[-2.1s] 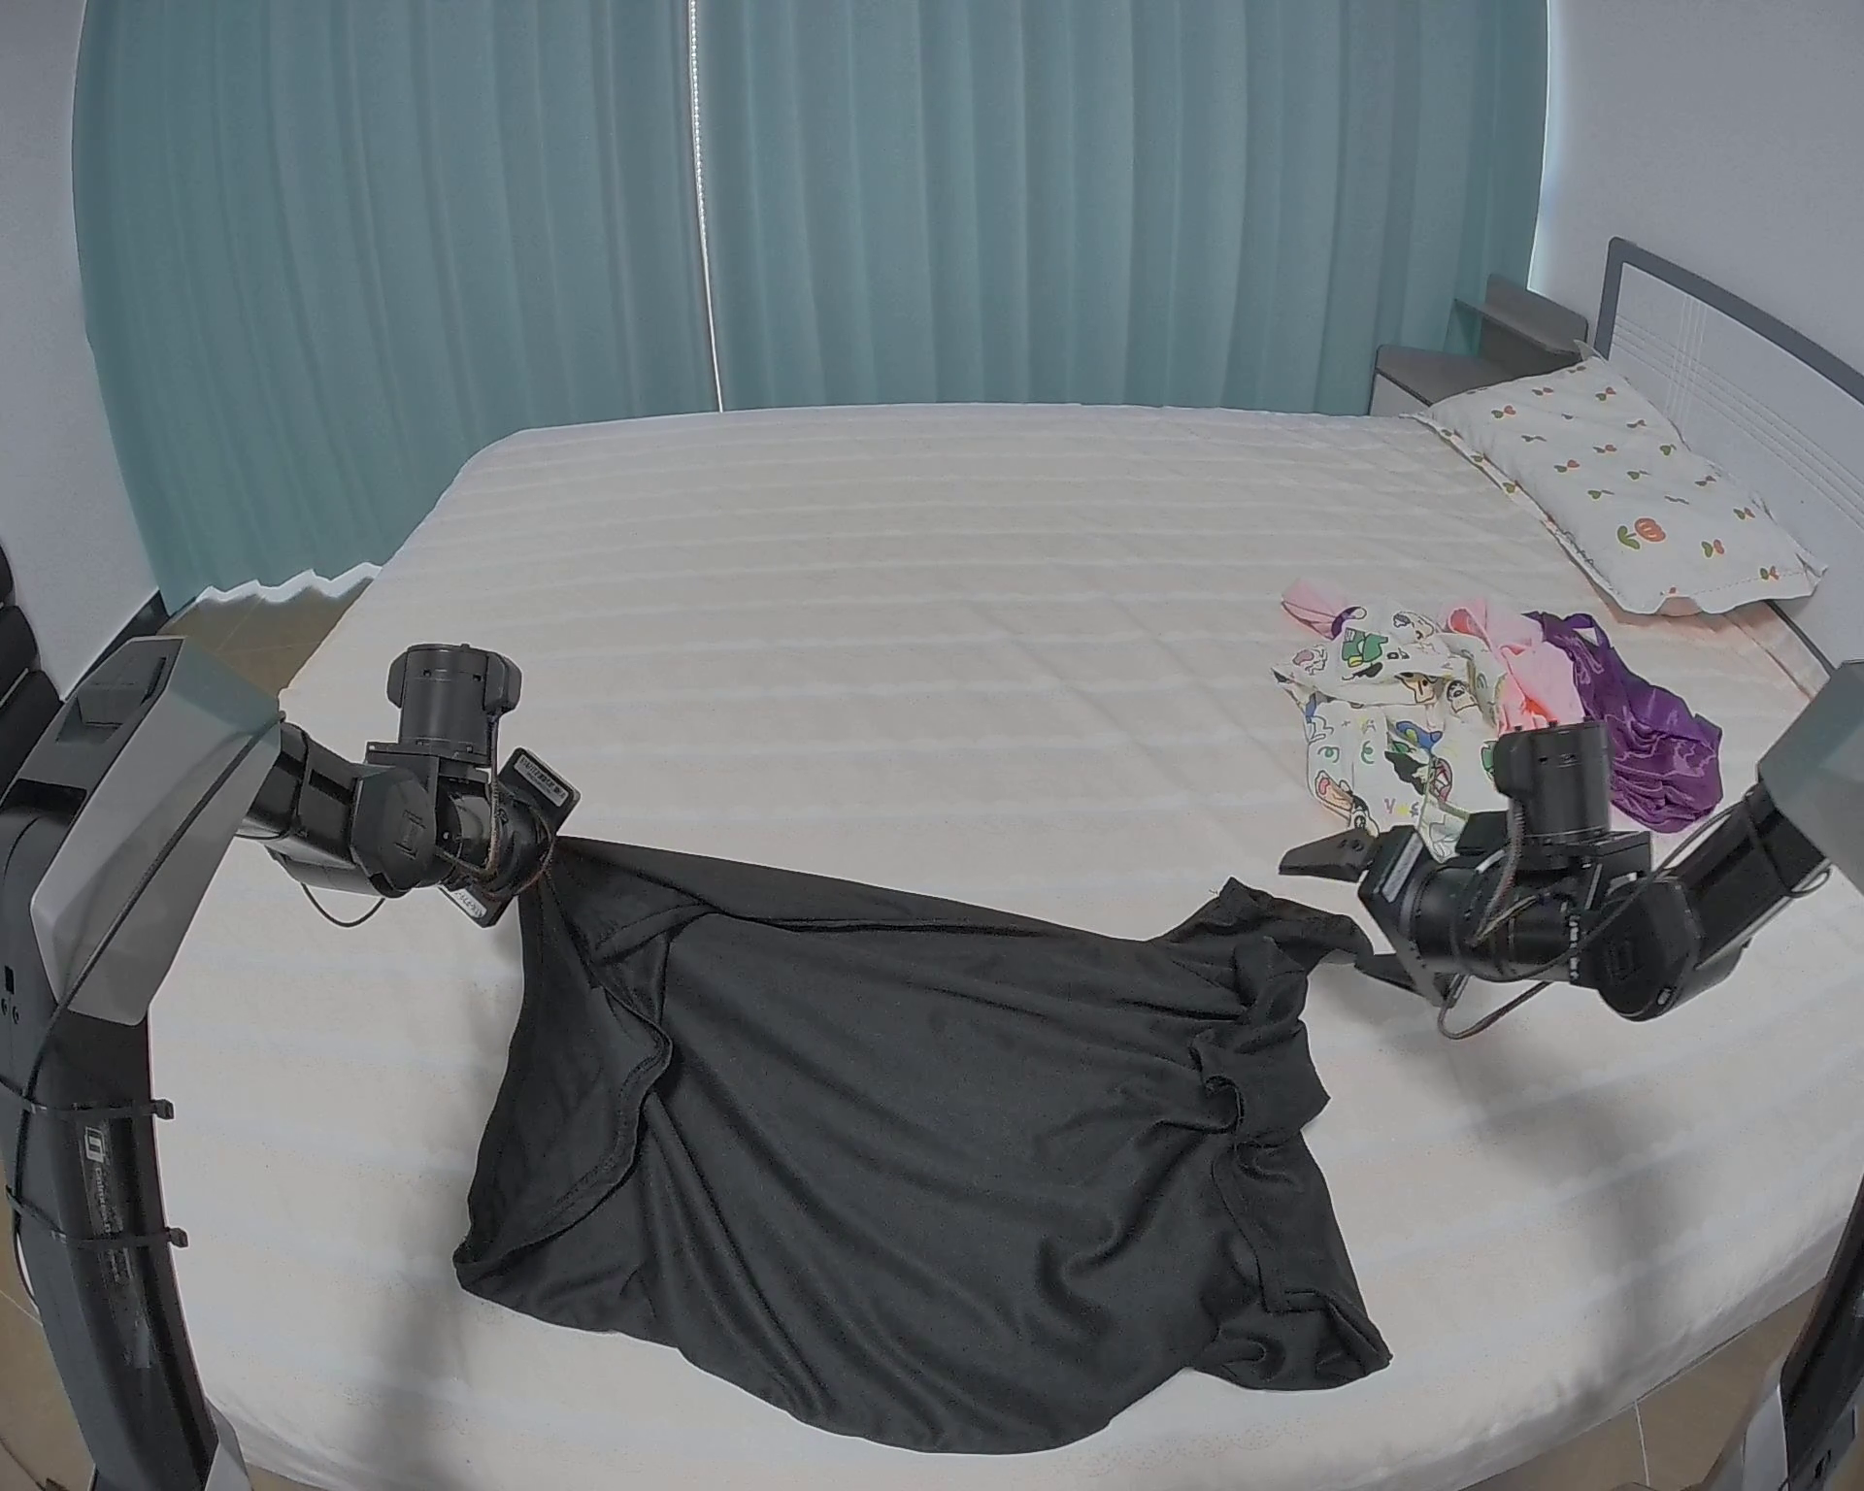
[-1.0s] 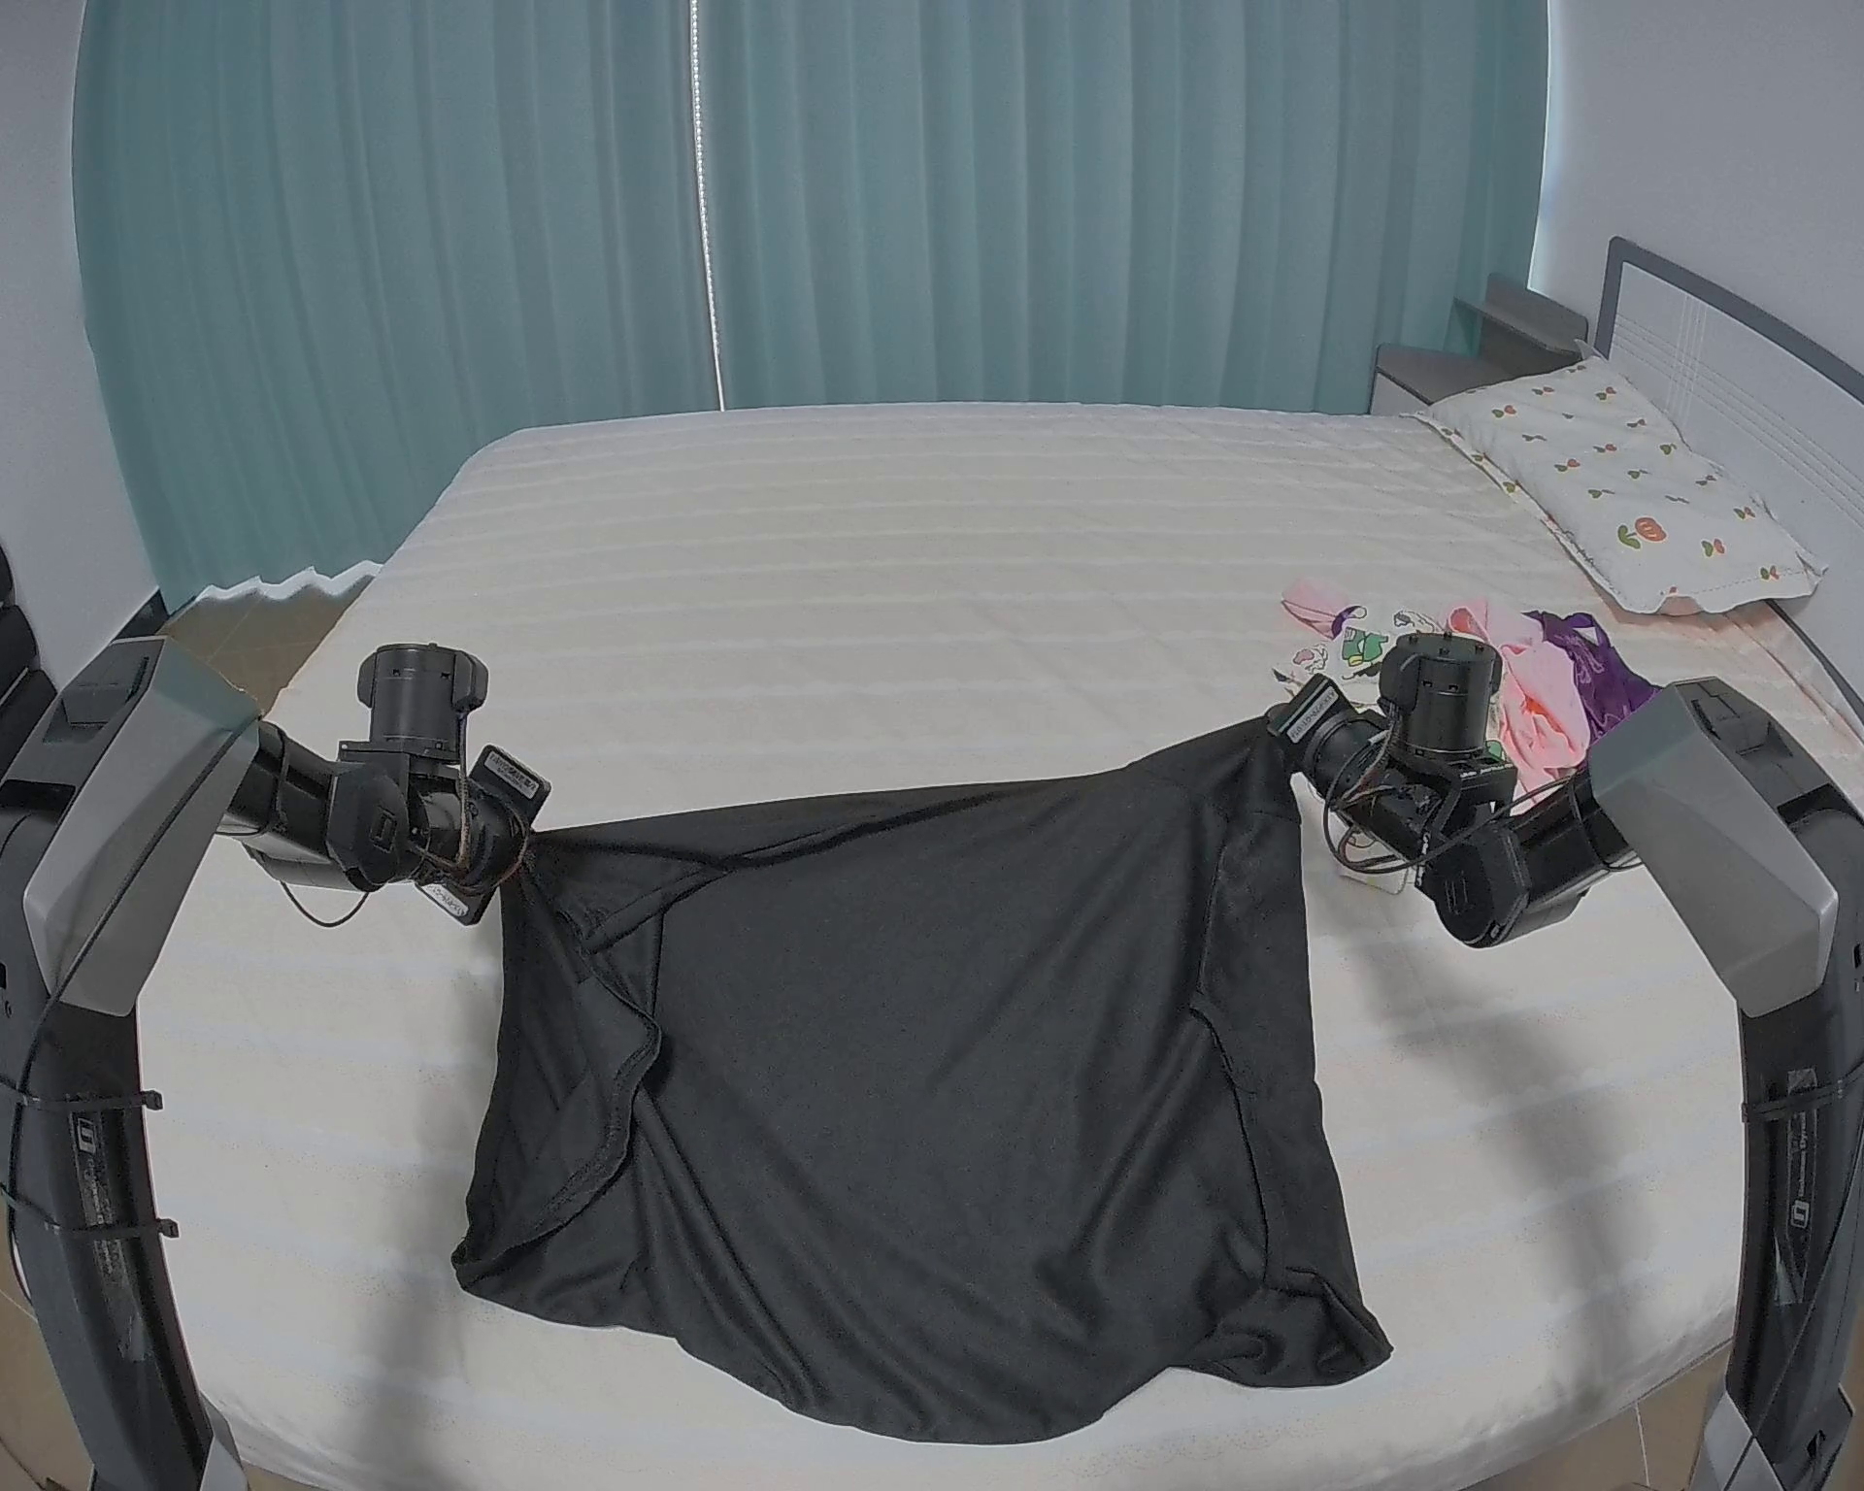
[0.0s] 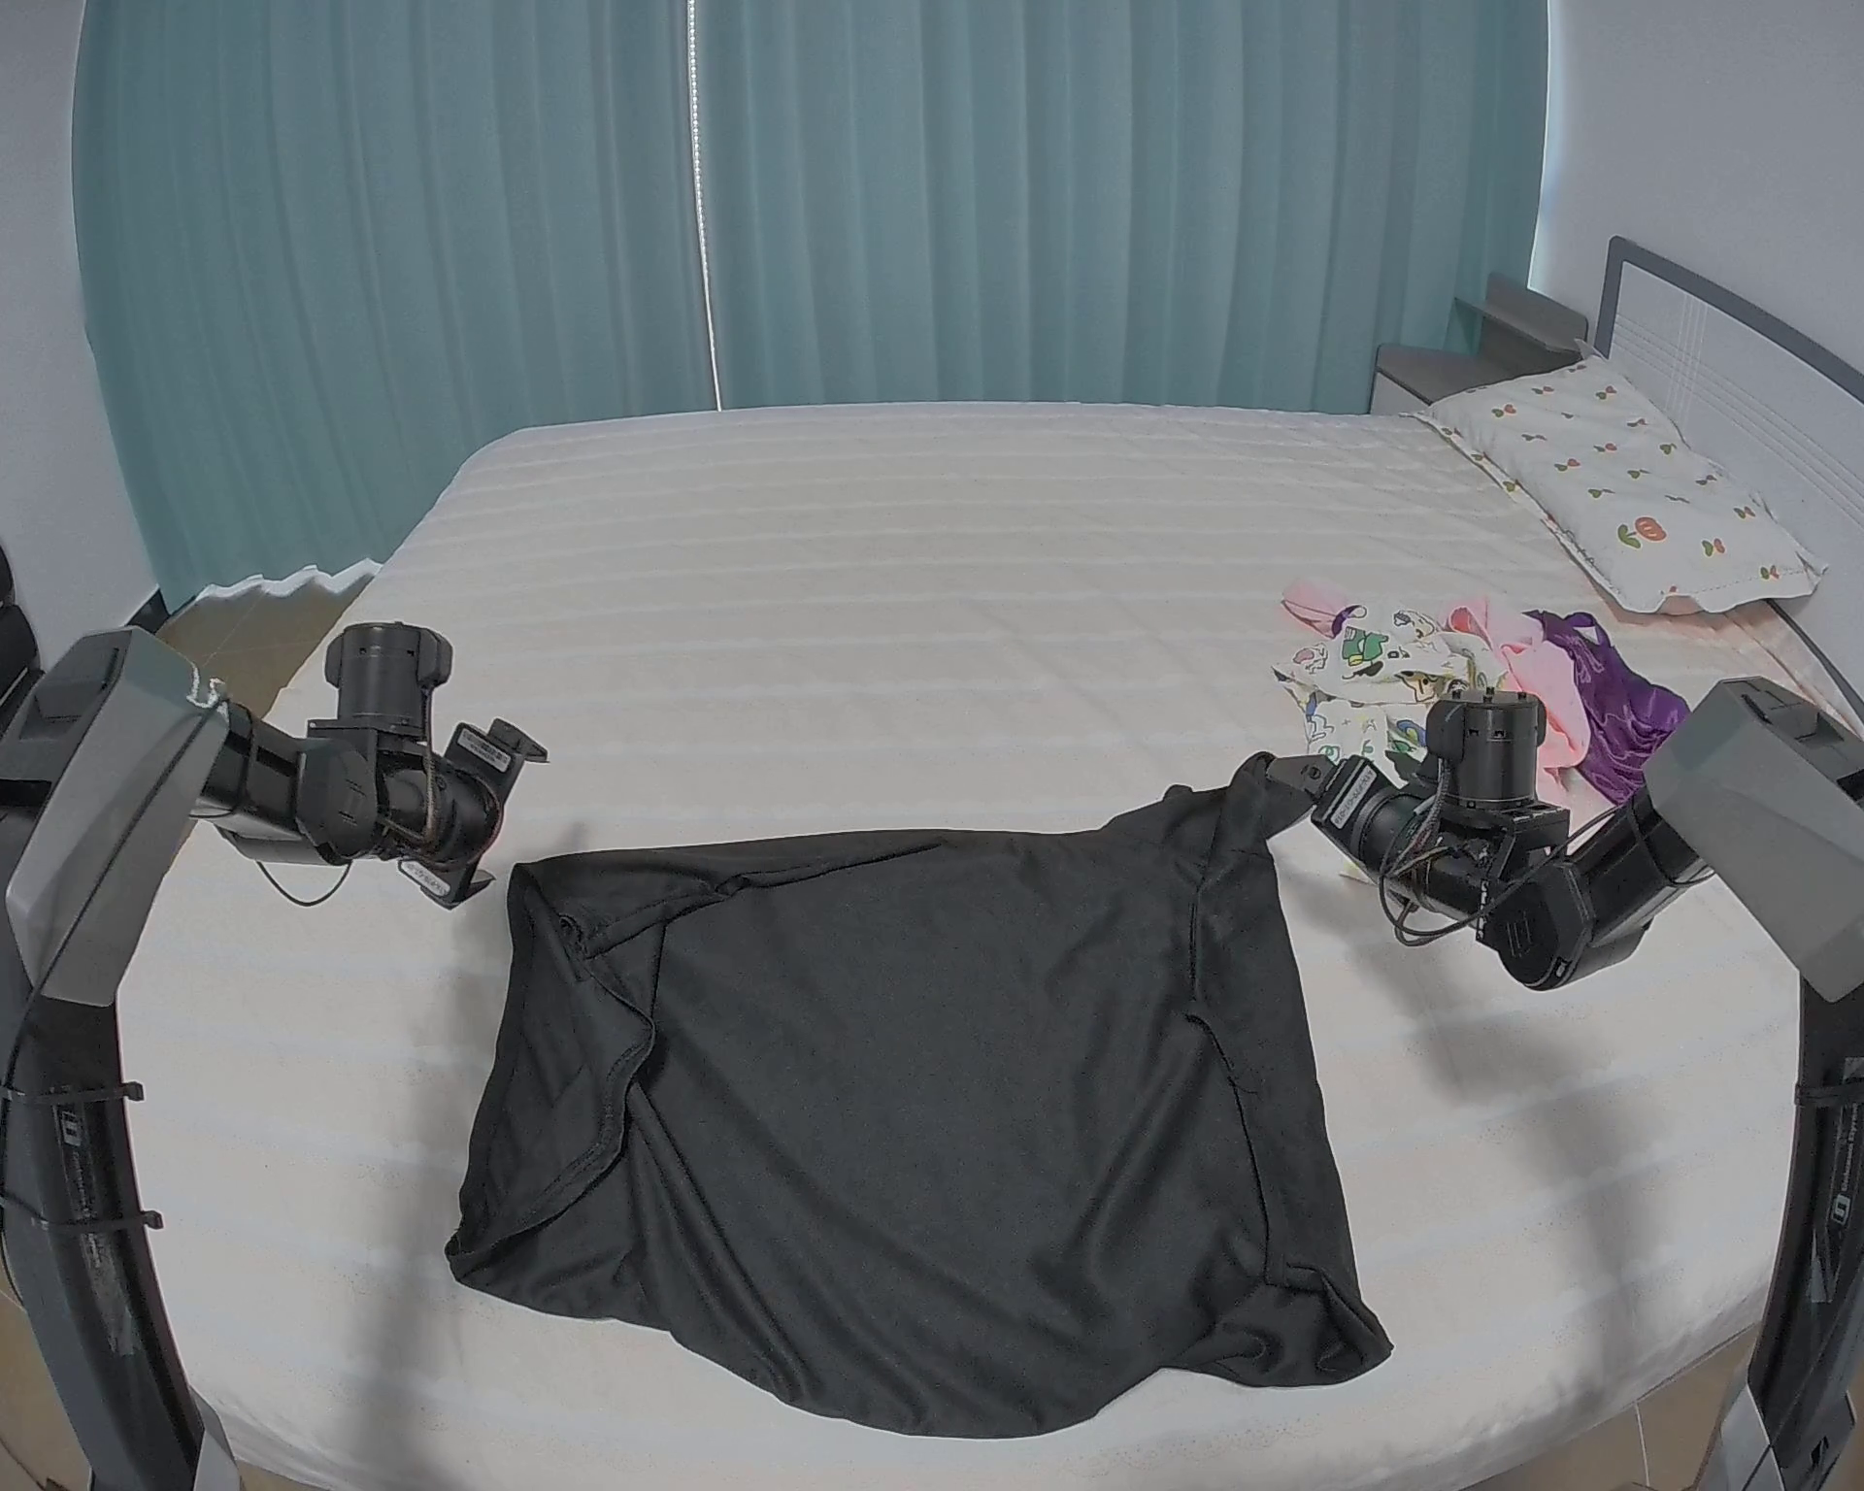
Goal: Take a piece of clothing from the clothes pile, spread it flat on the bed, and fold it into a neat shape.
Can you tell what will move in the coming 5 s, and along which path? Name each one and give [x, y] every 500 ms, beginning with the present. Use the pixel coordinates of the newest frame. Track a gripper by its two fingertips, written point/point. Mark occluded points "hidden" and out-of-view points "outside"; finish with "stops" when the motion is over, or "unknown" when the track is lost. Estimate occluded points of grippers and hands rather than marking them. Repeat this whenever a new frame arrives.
black T-shirt: [917, 1104] [917, 1104] [920, 1103] [932, 1101] [945, 1099] [953, 1098] [955, 1098] [955, 1066] stops
robot's left gripper: [492, 873]/[545, 759] [466, 923]/[519, 794] [477, 955]/[516, 816] [476, 963]/[515, 823] [491, 986]/[530, 846] [502, 996]/[541, 855] [509, 1017]/[547, 872] [502, 1073]/[540, 930] [538, 955]/[595, 823] [591, 891]/[665, 782] [583, 912]/[663, 817]
robot's right gripper: [1278, 761]/[1357, 837] [1160, 875]/[1273, 927] [1155, 930]/[1232, 952] [1236, 943]/[1242, 946] [1385, 913]/[1390, 916] [1422, 885]/[1456, 912] [1407, 886]/[1483, 962] [1402, 1036]/[1481, 1119] [1418, 1029]/[1488, 1125] [1409, 1037]/[1477, 1130] [1402, 1052]/[1472, 1143]

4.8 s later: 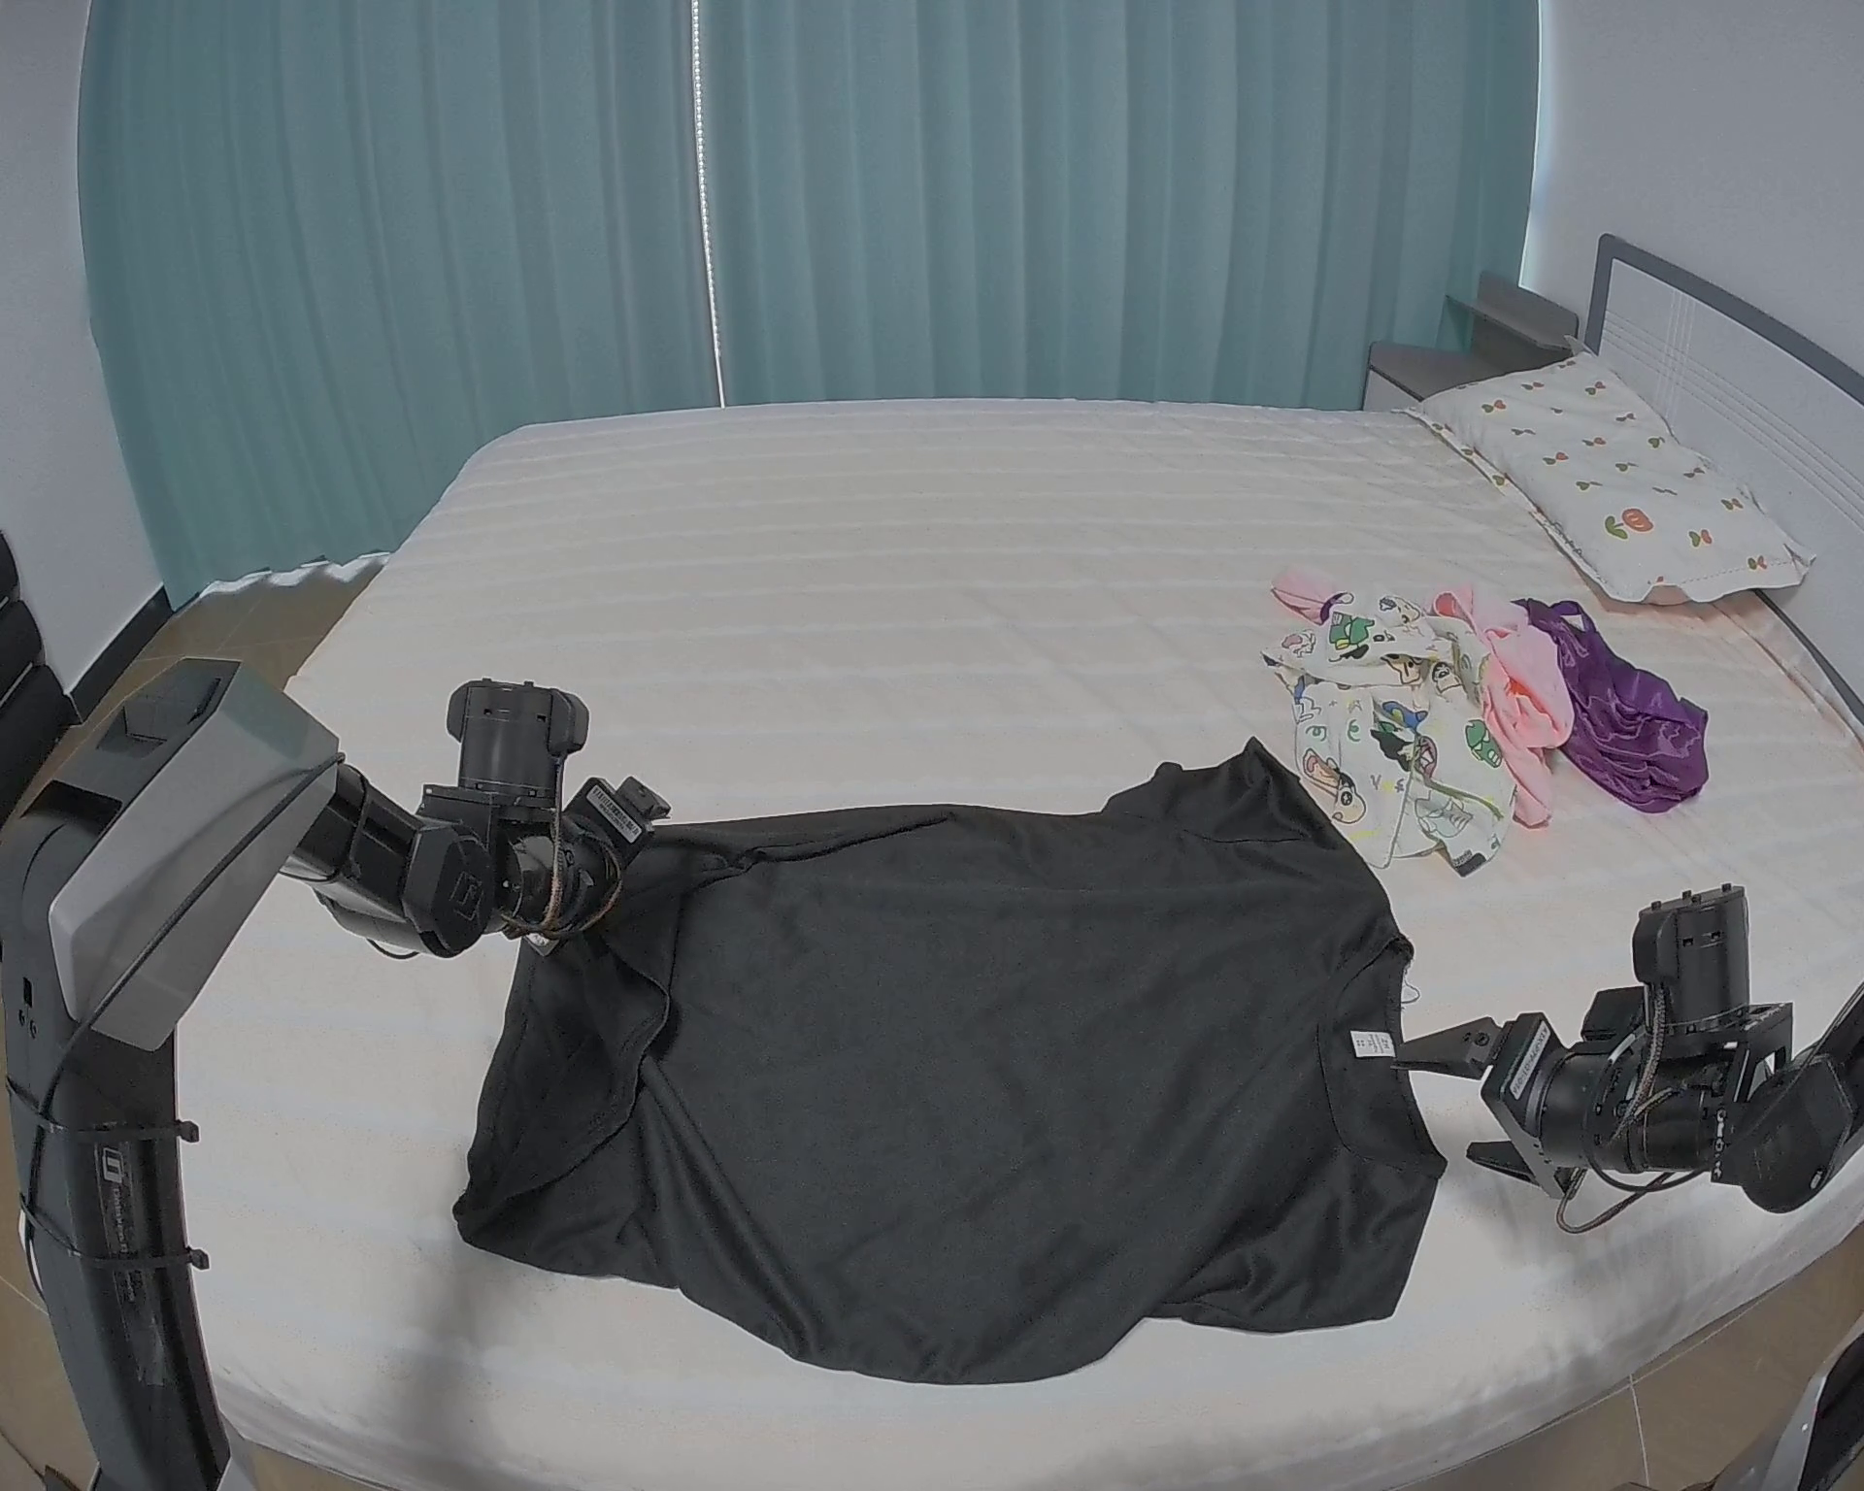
black T-shirt: [955, 1063] [955, 1063] [949, 1058] [941, 1053] [935, 1049] [935, 1050] [935, 1051] [934, 1031] [932, 1005] stops
robot's left gripper: [584, 909]/[665, 813] [605, 880]/[654, 821] [540, 758]/[544, 752] [533, 756]/[541, 743] [471, 804]/[523, 701] [444, 798]/[494, 687] [435, 728]/[462, 599] [436, 899]/[477, 776] [406, 1078]/[466, 971] [436, 1133]/[512, 1037] [479, 1113]/[496, 1093]
robot's right gripper: [1404, 1048]/[1473, 1140] [1403, 1054]/[1473, 1145] [1405, 1054]/[1474, 1145] [1403, 1057]/[1473, 1148] [1402, 1066]/[1473, 1156] [1402, 1069]/[1472, 1159] [1402, 1072]/[1473, 1161] [1398, 1077]/[1470, 1165] [1390, 1084]/[1463, 1170] [1386, 1086]/[1461, 1171] [1370, 1094]/[1449, 1176]

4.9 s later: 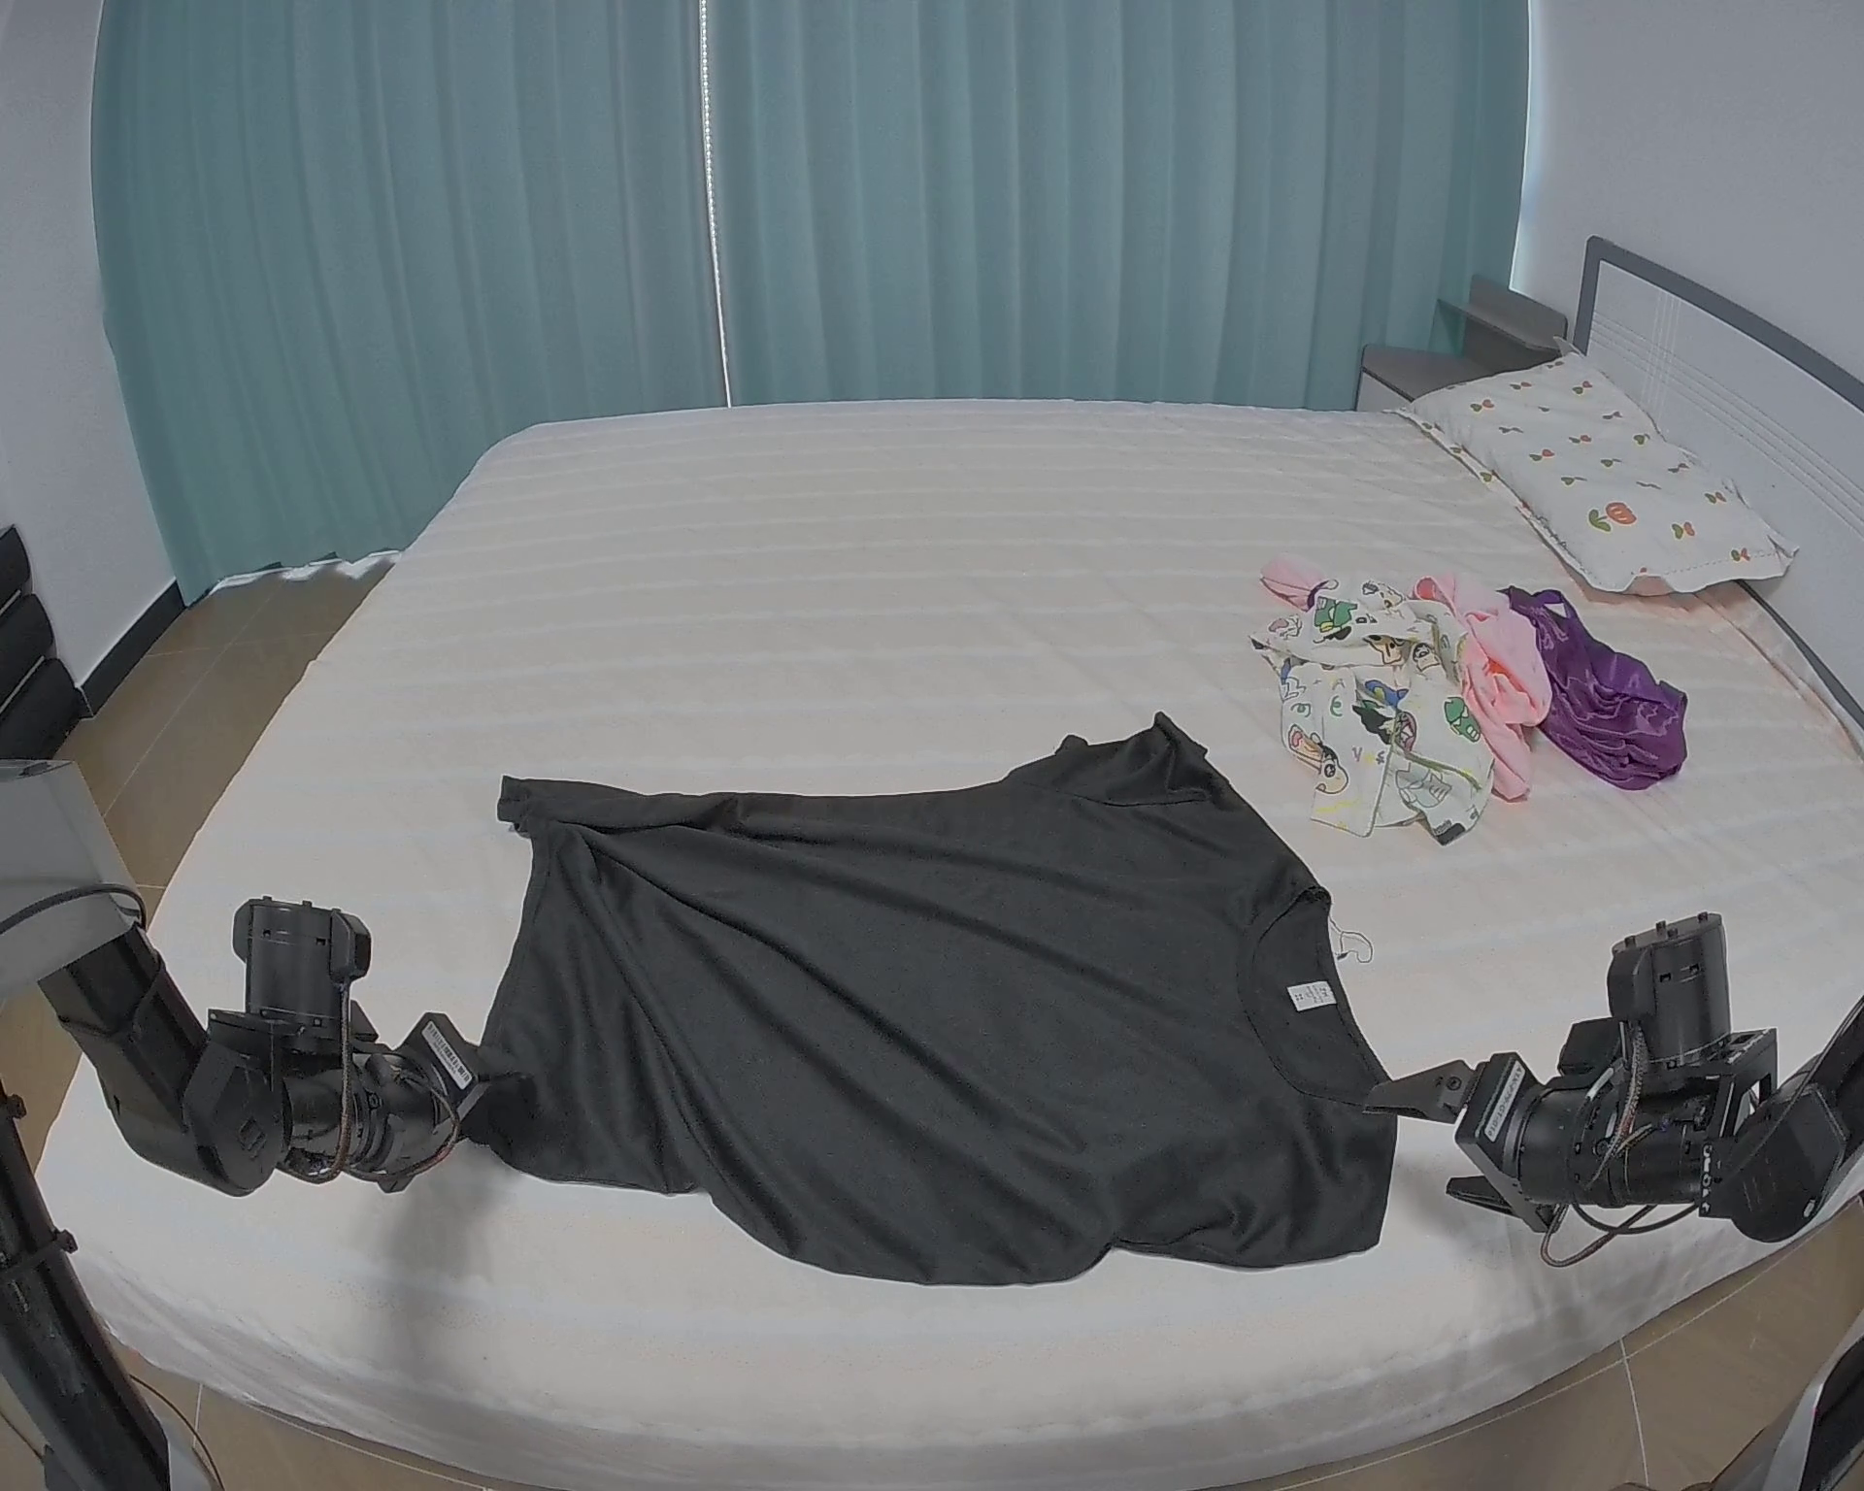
black T-shirt: [932, 1005] [927, 1005] [925, 983] [924, 957] [919, 941] [913, 931] [912, 929] [912, 929] [916, 938] [917, 973] [919, 1004]
robot's left gripper: [471, 1124]/[519, 1067] [435, 1127]/[440, 1122] [422, 1131]/[426, 1126] [414, 1088]/[418, 1082] [412, 1038]/[414, 1032] [419, 1056]/[422, 1050] [419, 1059]/[422, 1052] [419, 1059]/[422, 1052] [417, 1065]/[419, 1059] [385, 1082]/[388, 1076] [367, 1148]/[370, 1143]
robot's right gripper: [1376, 1092]/[1454, 1175] [1333, 1093]/[1416, 1172] [1357, 1090]/[1362, 1095] [1369, 920]/[1373, 925] [1327, 812]/[1331, 817] [1295, 799]/[1358, 883] [1300, 913]/[1370, 988] [1238, 983]/[1287, 1023] [1304, 1058]/[1308, 1062] [1401, 1098]/[1404, 1102] [1455, 1111]/[1458, 1115]

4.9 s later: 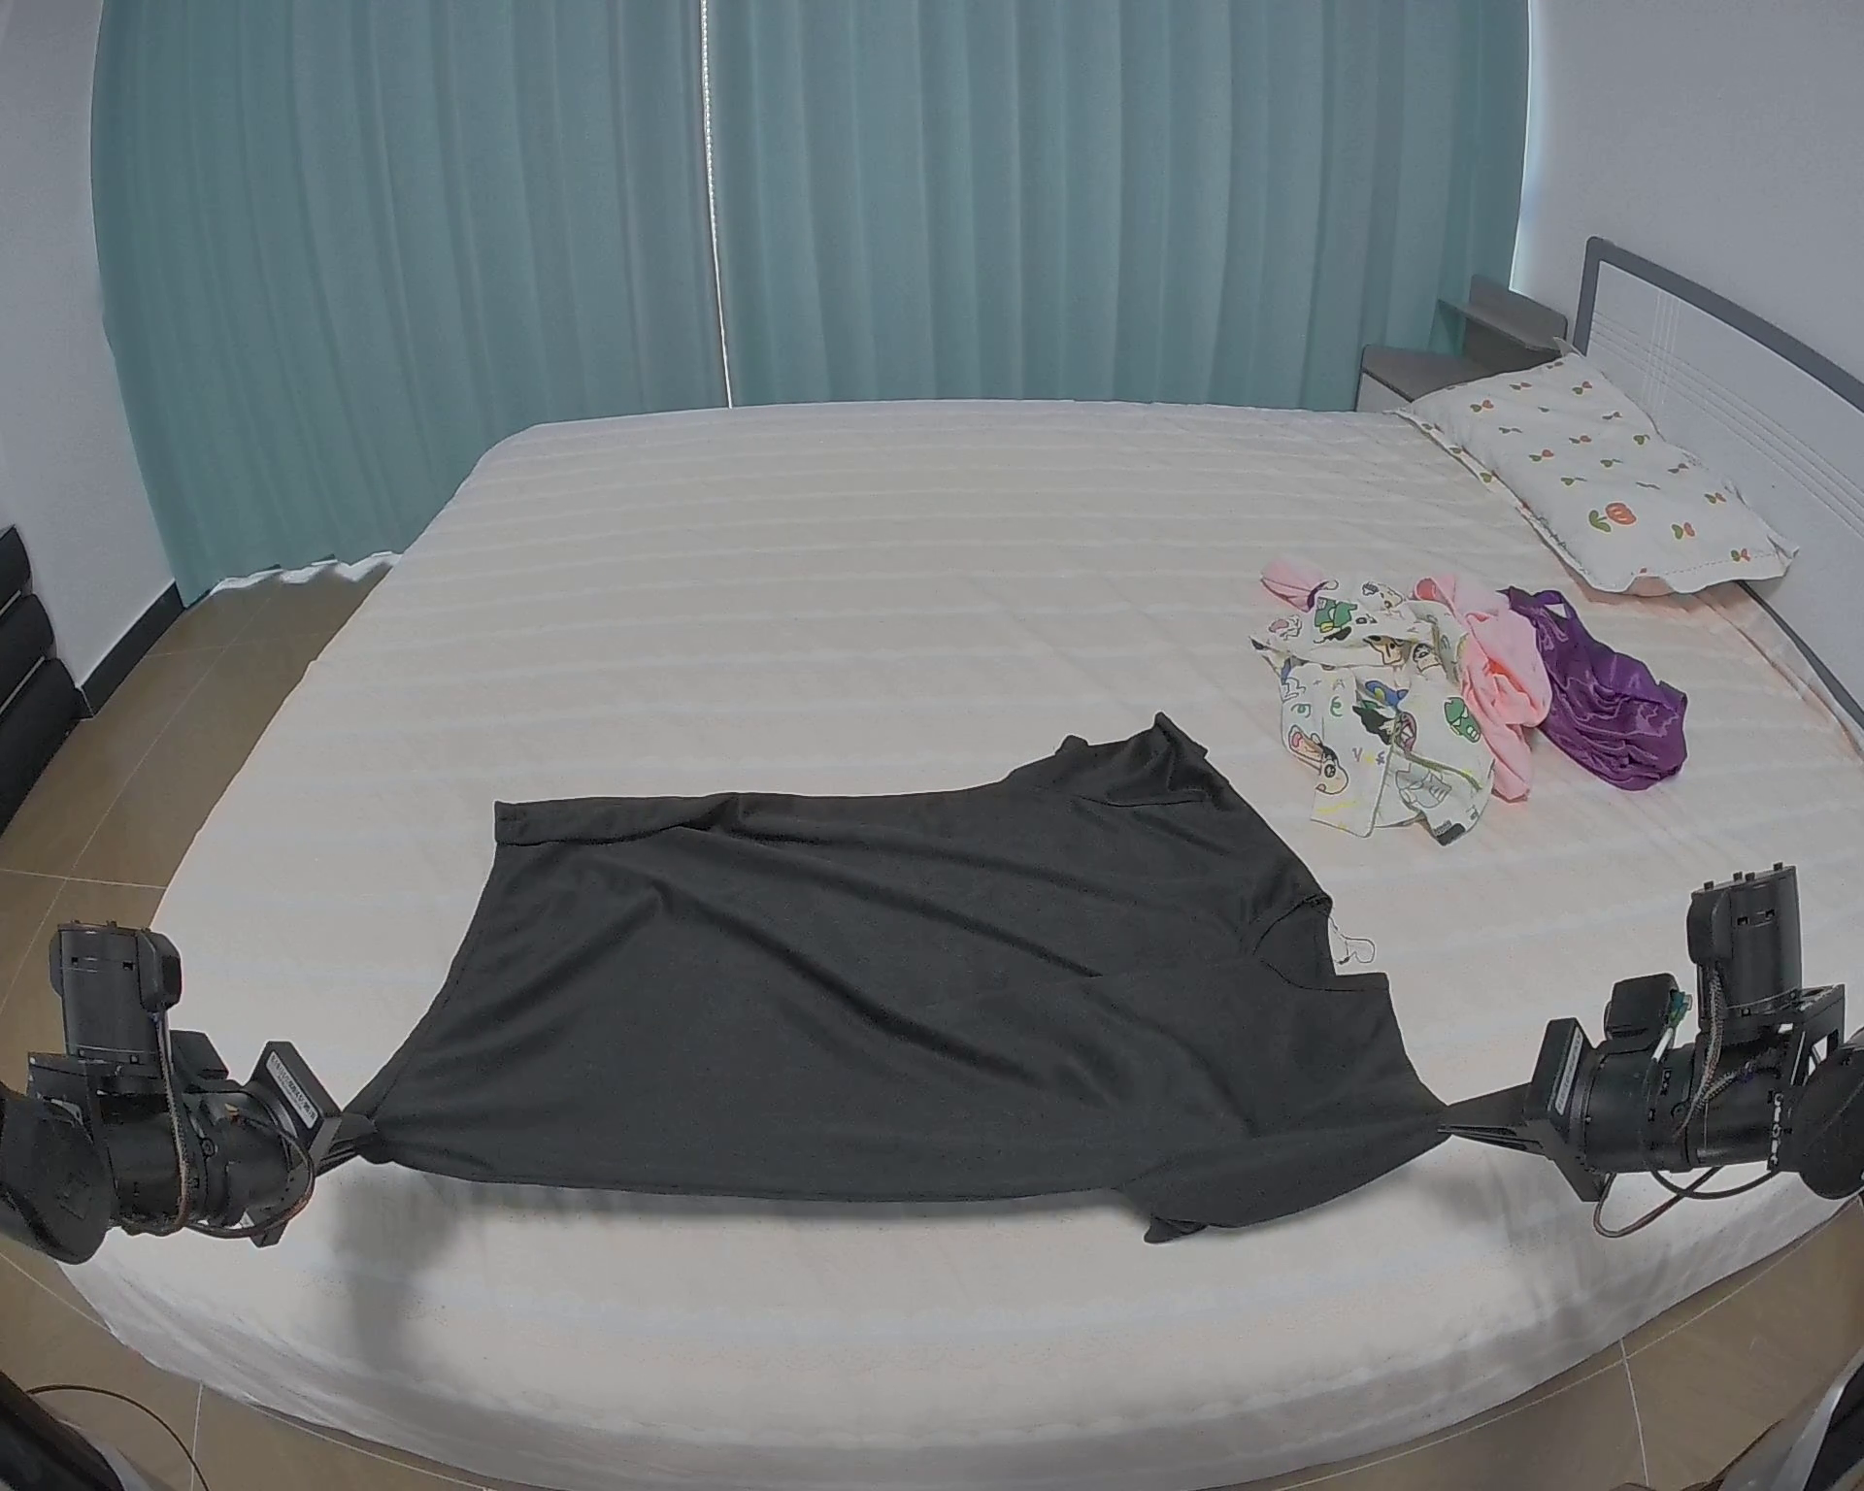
black T-shirt: [917, 996] [926, 1038] [931, 1066] [932, 1085] [932, 1092] [932, 1122] [932, 1152] [931, 1157] [929, 1153] stops
robot's left gripper: [369, 1136]/[373, 1130] [361, 1233]/[366, 1228] [349, 1287]/[355, 1284] [320, 1331]/[412, 1284] [316, 1212]/[404, 1126] [343, 1147]/[426, 1053] [375, 1041]/[448, 929] [443, 988]/[521, 886] [492, 887]/[496, 881] [475, 836]/[478, 829] [480, 851]/[483, 844]
robot's right gripper: [1448, 1108]/[1452, 1113] [1491, 1140]/[1495, 1143] [1522, 1202]/[1526, 1205] [1463, 1193]/[1551, 1235] [1457, 1093]/[1540, 1158] [1440, 1027]/[1519, 1102] [1412, 1027]/[1494, 1101] [1411, 1018]/[1492, 1093] [1402, 950]/[1482, 1025] [1313, 788]/[1398, 868] [1217, 765]/[1310, 823]

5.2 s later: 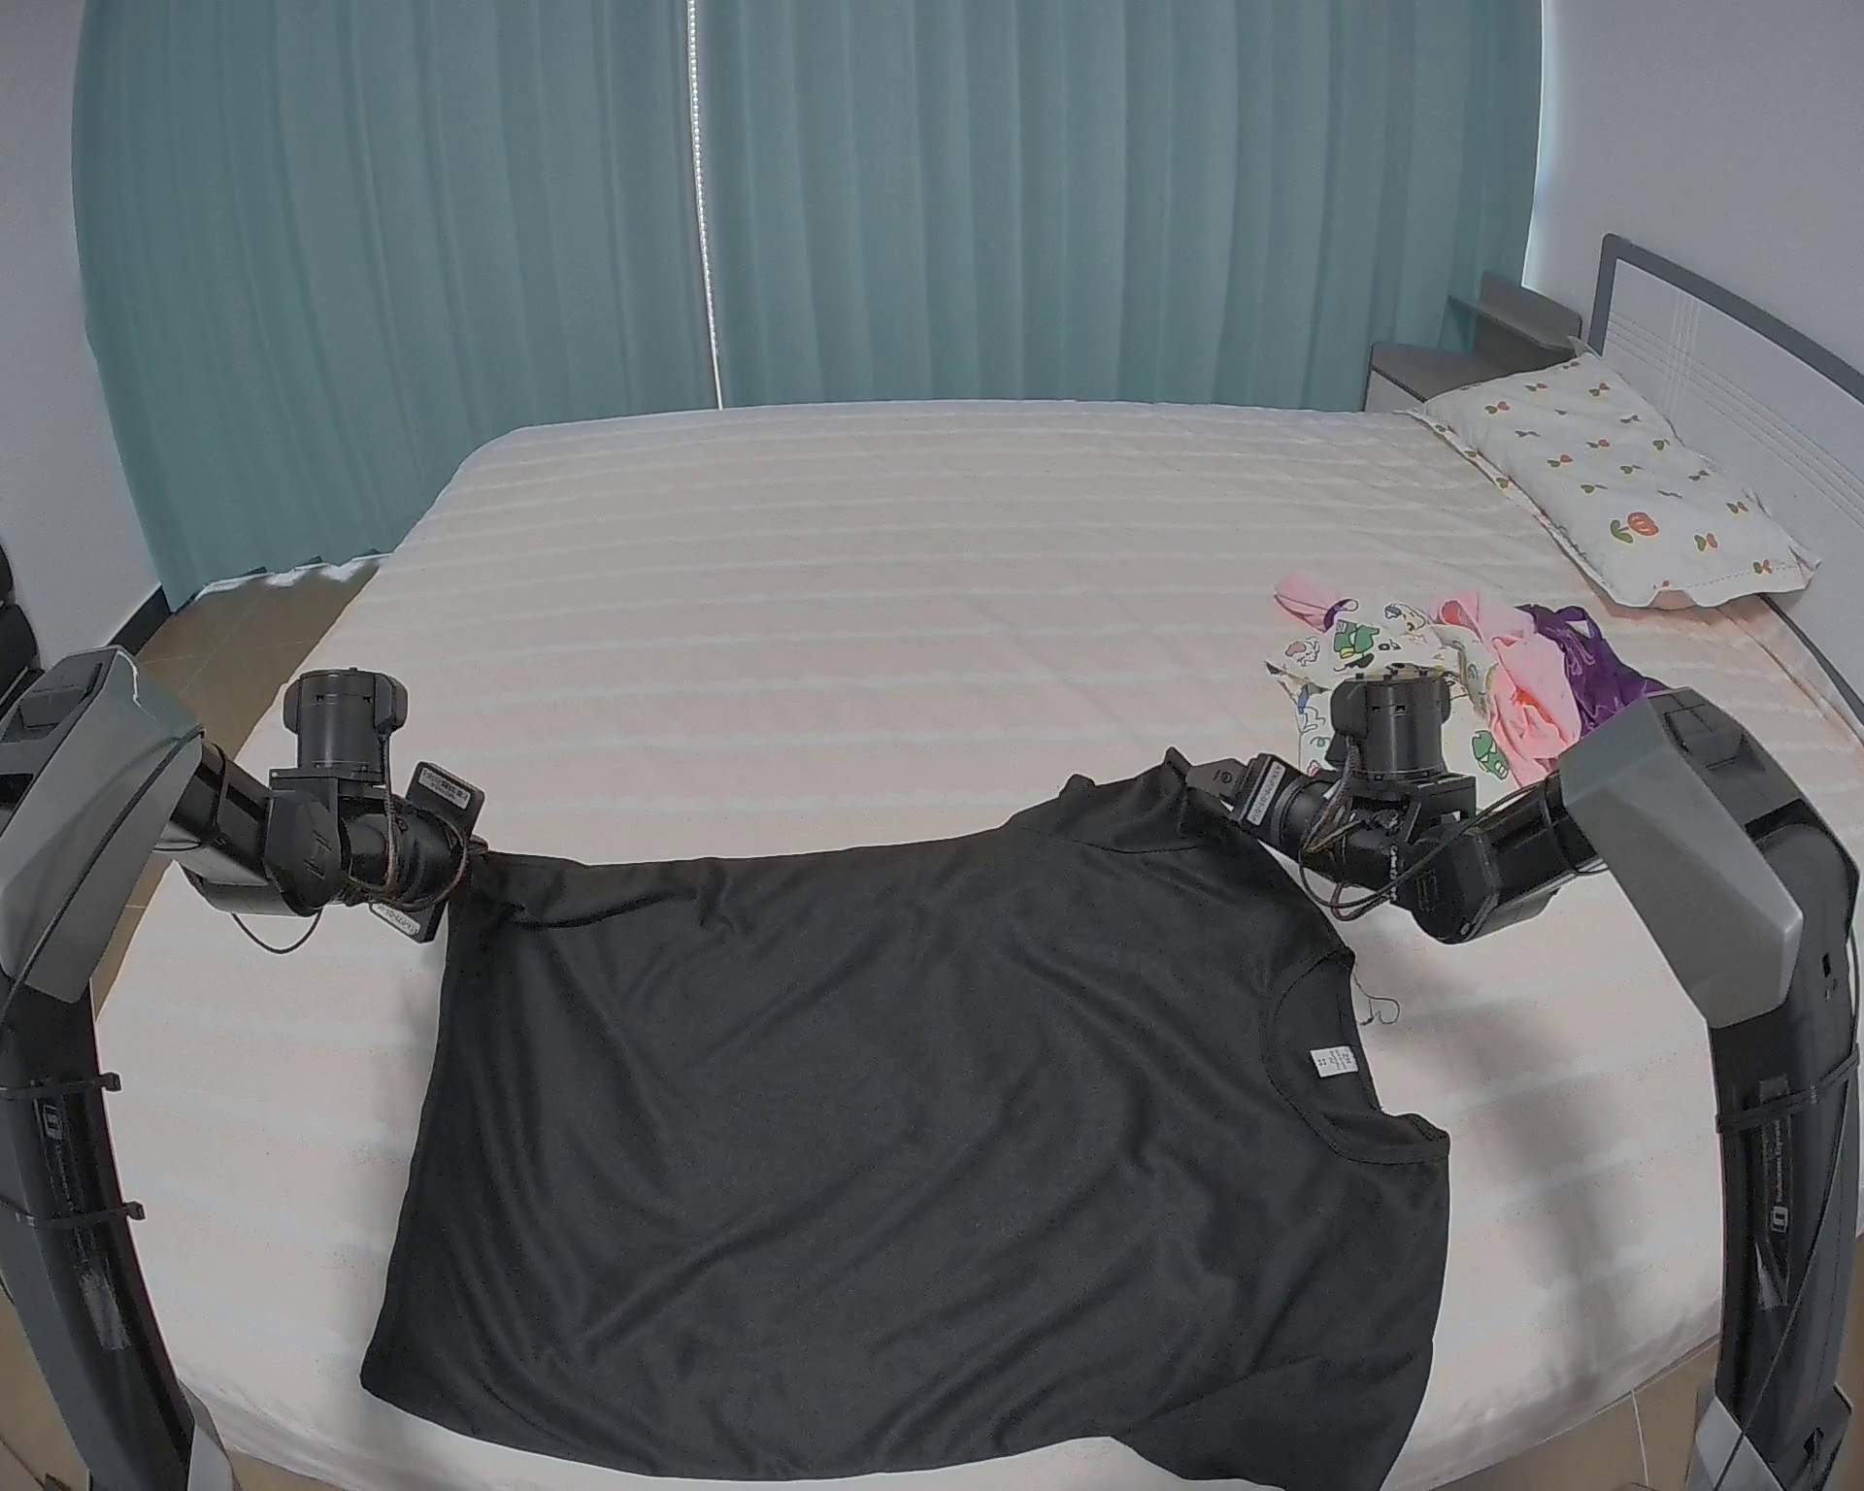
black T-shirt: [920, 1142] [920, 1134] [930, 1057] [935, 1040] [935, 1063] [935, 1063] [935, 1059] [935, 1045] stops
robot's left gripper: [481, 856]/[484, 848] [480, 863]/[483, 855] [482, 776]/[485, 769] [506, 793]/[509, 787] [499, 850]/[544, 746] [449, 830]/[495, 718] [402, 1026]/[461, 912] [377, 1199]/[450, 1104] [397, 1243]/[477, 1157] [445, 1225]/[463, 1207] [432, 1152]/[436, 1146]
robot's right gripper: [1200, 767]/[1291, 822] [1240, 771]/[1245, 774] [1280, 649]/[1284, 652] [1264, 669]/[1276, 678] [1243, 676]/[1329, 739] [1291, 762]/[1379, 834] [1343, 948]/[1437, 1020] [1375, 1104]/[1462, 1170] [1377, 1126]/[1464, 1190] [1368, 1135]/[1455, 1199] [1344, 1148]/[1434, 1210]

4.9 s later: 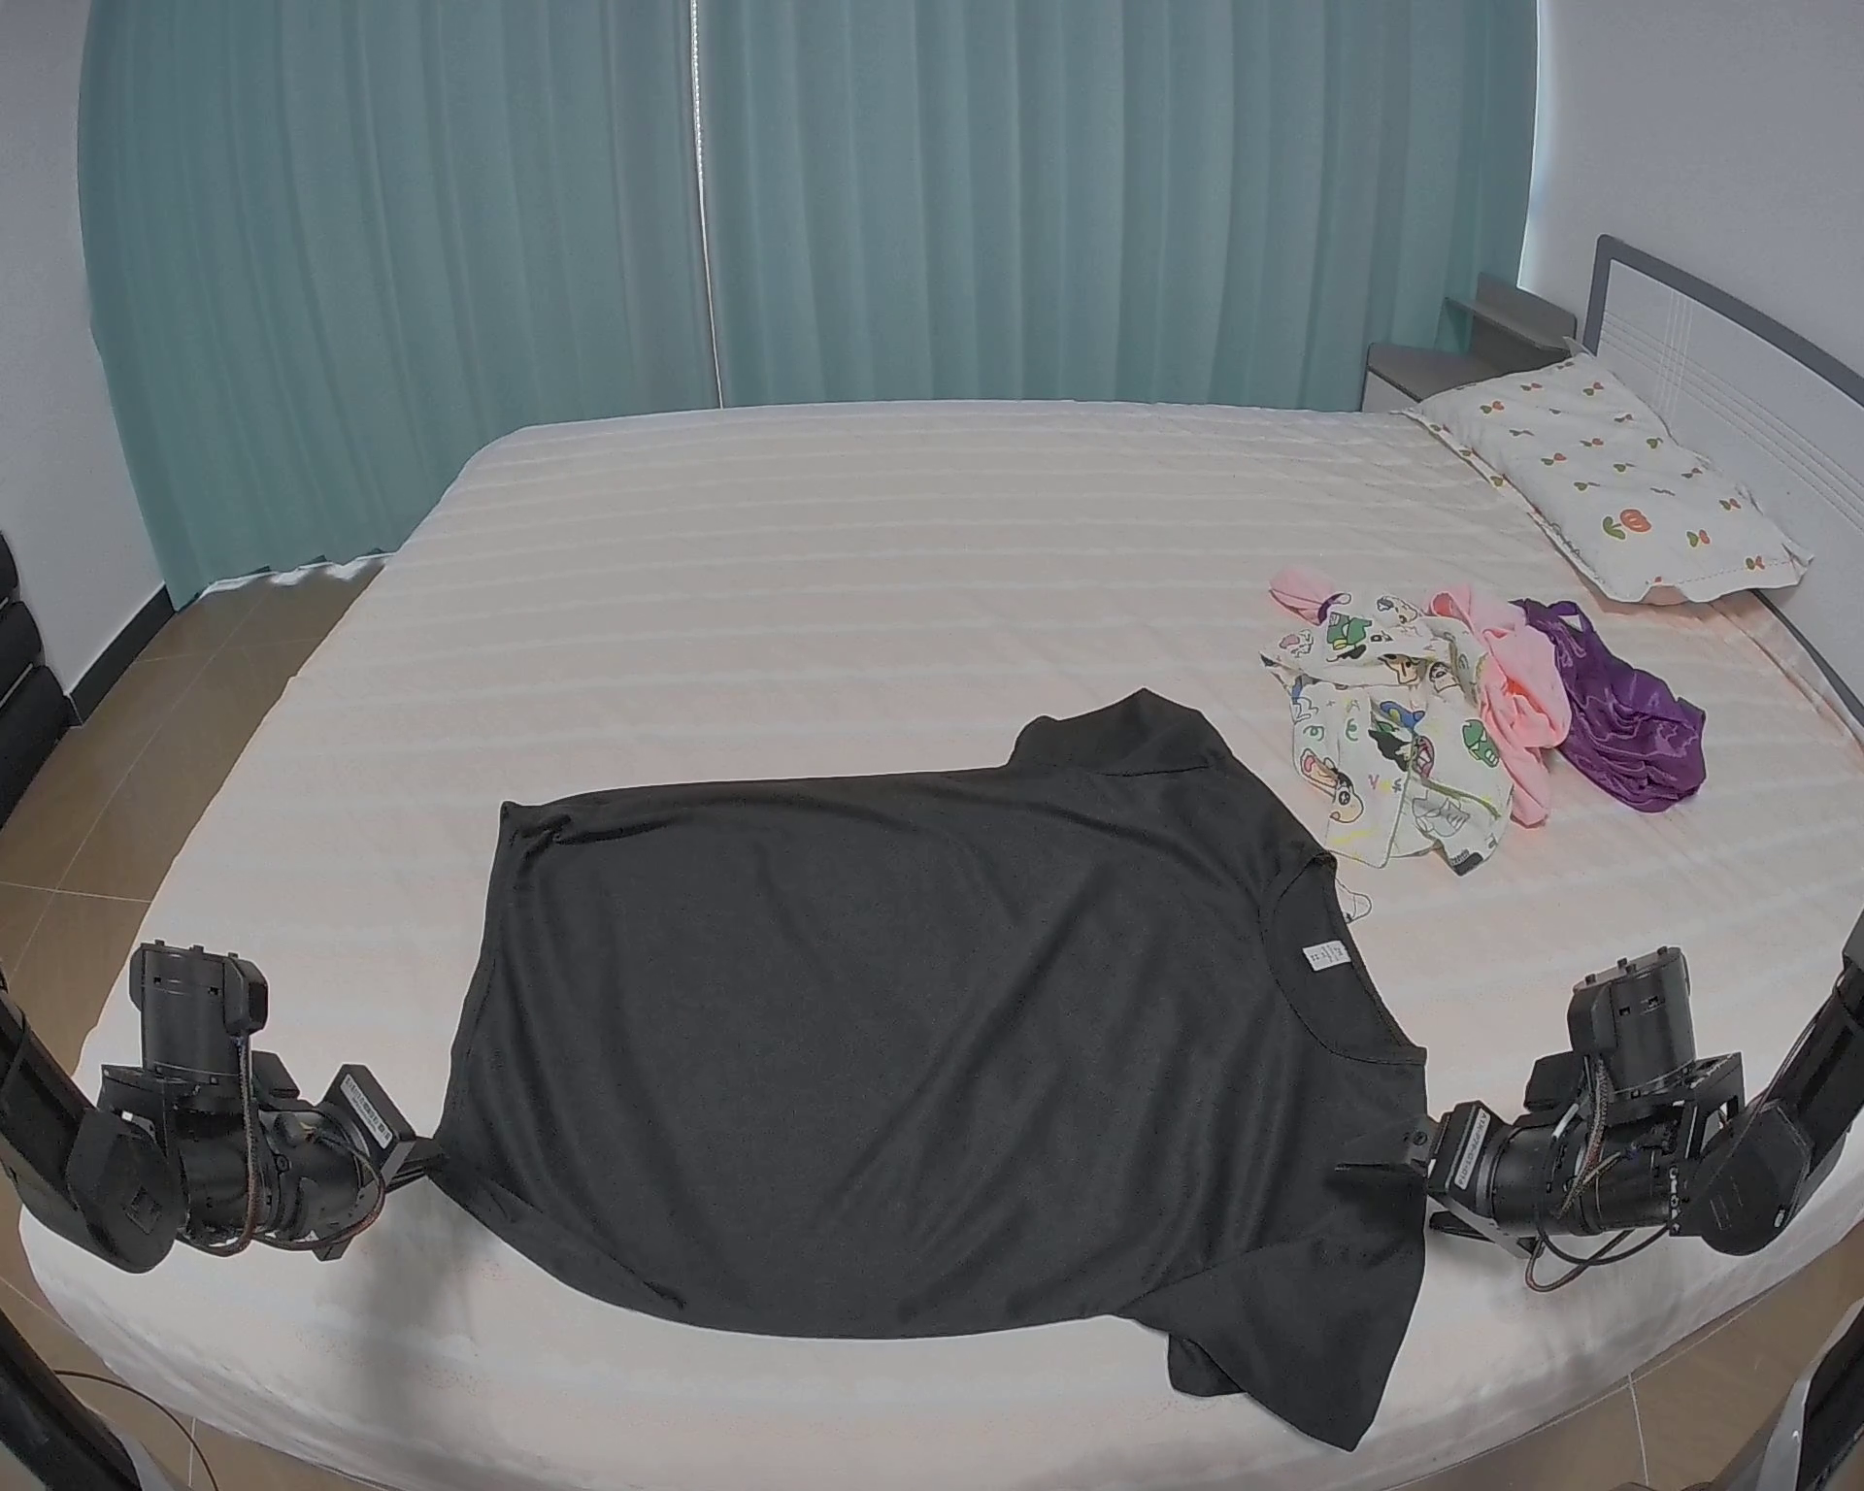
black T-shirt: [935, 1043] [935, 1040] [932, 1013] [932, 1013] [932, 1013] [932, 1013] [937, 1015] [946, 1025] [950, 1040] [950, 1065] [950, 1097]
robot's left gripper: [436, 1159]/[440, 1153] [426, 1144]/[431, 1138] [424, 1132]/[428, 1125] [426, 1133]/[430, 1127] [426, 1134]/[430, 1127] [426, 1133]/[430, 1127] [424, 1135]/[428, 1129] [403, 1139]/[407, 1132] [396, 1220]/[402, 1215] [391, 1302]/[397, 1299] [378, 1368]/[384, 1366]
robot's right gripper: [1347, 1147]/[1436, 1209] [1381, 1142]/[1385, 1146] [1354, 983]/[1364, 993] [1363, 986]/[1436, 1060] [1332, 1183]/[1412, 1238] [1274, 1206]/[1353, 1254] [1358, 1249]/[1362, 1252] [1441, 1295]/[1445, 1297] [1493, 1327]/[1497, 1329] [1506, 1356]/[1510, 1357] [1509, 1397]/[1514, 1396]

